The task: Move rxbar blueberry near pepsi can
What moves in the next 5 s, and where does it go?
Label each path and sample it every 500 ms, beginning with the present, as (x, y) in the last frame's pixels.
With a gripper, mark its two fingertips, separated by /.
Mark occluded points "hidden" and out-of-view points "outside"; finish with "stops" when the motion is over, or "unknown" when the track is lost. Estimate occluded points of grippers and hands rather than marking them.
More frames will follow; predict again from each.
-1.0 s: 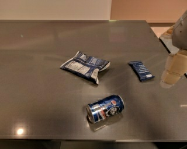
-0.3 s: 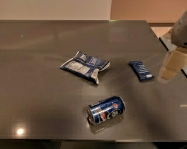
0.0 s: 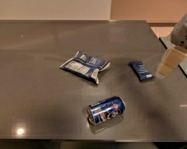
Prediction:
dark blue rxbar blueberry bar: (141, 71) (141, 71) (141, 71) (141, 71) (141, 71) (141, 71) (141, 71) (142, 68) (143, 65) (137, 62) (130, 63)
robot gripper with tan fingers: (159, 76)/(167, 45) (150, 74)/(164, 54) (139, 73)/(159, 57) (132, 73)/(156, 60) (129, 76)/(154, 64) (131, 77)/(153, 66) (134, 76)/(152, 67) (137, 72)/(149, 66) (141, 68)/(147, 64) (135, 66)/(141, 62) (127, 67)/(134, 63)

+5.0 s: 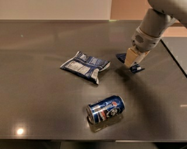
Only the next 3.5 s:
dark blue rxbar blueberry bar: (130, 63) (125, 64) (124, 67) (123, 71) (120, 77) (117, 81) (115, 84) (112, 87)
blue pepsi can: (105, 110) (105, 110) (105, 110) (105, 110) (105, 110) (106, 110) (107, 112) (108, 113)
robot gripper with tan fingers: (127, 67)/(134, 63) (122, 68)/(129, 64) (121, 70)/(129, 67) (120, 75)/(127, 71) (117, 81)/(124, 77) (114, 85)/(122, 81) (111, 87)/(120, 83) (109, 90)/(118, 86)

